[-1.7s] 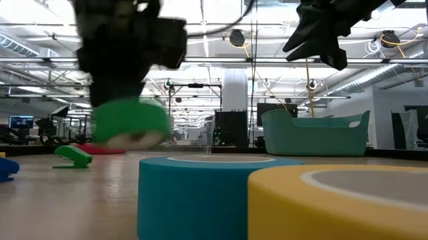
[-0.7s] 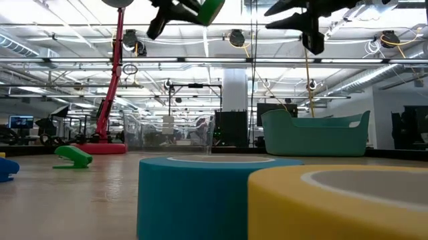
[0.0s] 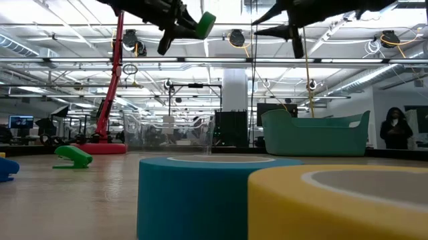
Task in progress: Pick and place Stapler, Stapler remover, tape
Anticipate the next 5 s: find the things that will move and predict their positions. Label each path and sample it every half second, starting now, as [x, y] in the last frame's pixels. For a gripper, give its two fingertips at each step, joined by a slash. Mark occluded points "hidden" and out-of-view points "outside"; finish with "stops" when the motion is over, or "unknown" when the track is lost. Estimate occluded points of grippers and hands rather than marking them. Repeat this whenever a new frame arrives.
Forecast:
green tape roll: [205, 25] [209, 16] [215, 13] [219, 14] [220, 14] [221, 13] [271, 56] [320, 100] hidden hidden hidden
robot's left gripper: [205, 34]/[206, 32] [210, 22]/[210, 19] [221, 25]/[221, 22] [223, 21]/[223, 18] [223, 24]/[224, 21] [222, 26]/[223, 17] [186, 52]/[192, 39] [188, 45]/[192, 37] [189, 44]/[192, 36] stops
robot's right gripper: [253, 32]/[255, 39] [229, 1]/[226, 20] outside/[226, 17] outside/[225, 17] [227, 3]/[225, 21] [226, 9]/[226, 12] [258, 45]/[259, 47] [313, 97]/[314, 98] [332, 128]/[334, 128] [338, 132]/[344, 131] [312, 111]/[321, 113]

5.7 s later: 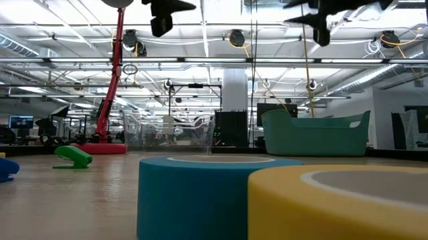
small green stapler: [74, 157] [74, 157] [74, 157] [74, 157] [74, 157] [74, 157] [74, 157] [74, 157] [74, 157] [91, 144] [136, 112]
robot's left gripper: [195, 4]/outside outside outside [83, 102]/[88, 93] [75, 117]/[63, 114] [64, 138]/[33, 138] [69, 141]/[40, 138] [81, 150]/[57, 145] [73, 165]/[47, 165] [63, 164]/[56, 164] [128, 116]/[128, 114]
robot's right gripper: [285, 14]/[285, 25] outside outside outside outside outside outside outside outside outside outside

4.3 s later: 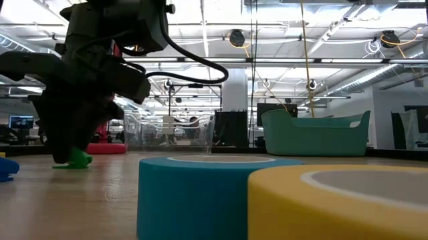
small green stapler: [74, 157] [118, 125] [163, 93] [163, 110] [151, 136] [147, 140] [143, 142] [144, 144] [146, 146] [149, 148] [152, 148]
robot's left gripper: [64, 165]/[52, 164] [96, 141]/[92, 140] [169, 90]/[171, 88] [165, 117]/[169, 116] [147, 139]/[150, 140] [146, 142]/[149, 142] [137, 148]/[140, 148] [142, 147]/[144, 148] [140, 146]/[148, 148] [151, 142]/[156, 143] [164, 124]/[170, 123]

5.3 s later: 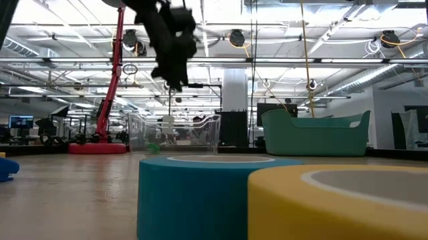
robot's left gripper: [183, 91]/[189, 85] [190, 40]/[196, 24] [138, 24]/[155, 5] outside outside outside outside outside outside outside outside

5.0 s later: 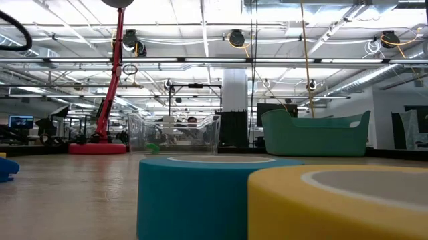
small green stapler: [152, 148] [152, 148] [152, 148] [152, 148] [152, 148] [152, 148] [152, 148] [150, 148] [147, 148] [144, 147] [142, 147]
large black stapler: hidden hidden [99, 90] [131, 87] [163, 80] [172, 92] [174, 104] [174, 110] [175, 119] [178, 124] [179, 129]
clear plastic bin: [174, 134] [174, 134] [174, 134] [174, 134] [174, 134] [174, 134] [174, 134] [172, 134] [169, 133] [166, 133] [165, 133]
robot's left gripper: outside outside [53, 98]/[69, 91] [135, 91]/[146, 83] [161, 80]/[169, 72] [172, 92]/[180, 87] [173, 109]/[179, 105] [175, 108]/[178, 106] [173, 128]/[175, 127] [177, 128]/[179, 127] [178, 128]/[180, 127]

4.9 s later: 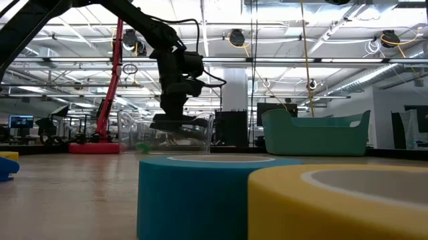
large black stapler: [179, 127] [179, 138] [174, 143] stops
robot's left gripper: [178, 128]/[181, 127] [177, 140]/[179, 138] [172, 141]/[175, 140] [181, 110]/[187, 109] [196, 54]/[202, 42] outside outside outside outside outside outside

